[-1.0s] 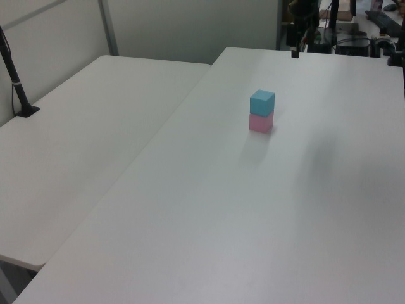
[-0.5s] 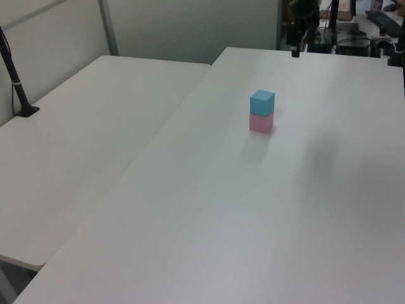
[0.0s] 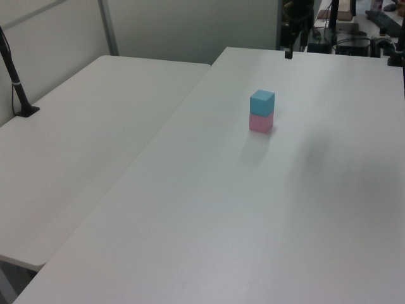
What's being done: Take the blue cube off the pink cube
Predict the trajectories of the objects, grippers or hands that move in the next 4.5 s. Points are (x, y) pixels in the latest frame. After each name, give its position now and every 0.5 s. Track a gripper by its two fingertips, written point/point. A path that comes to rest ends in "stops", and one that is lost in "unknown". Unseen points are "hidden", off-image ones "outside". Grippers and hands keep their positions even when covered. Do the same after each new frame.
blue cube: (262, 103) (262, 103) (262, 103) (264, 100) (279, 79) (292, 78) (294, 84) stops
gripper: (303, 47)/(290, 59) (279, 68)/(265, 81) (266, 91)/(254, 105) (264, 97)/(256, 106) (276, 72)/(269, 80) (298, 70)/(293, 77) (293, 82)/(287, 92) (299, 48)/(288, 57) (303, 44)/(292, 55) (303, 49)/(293, 61)

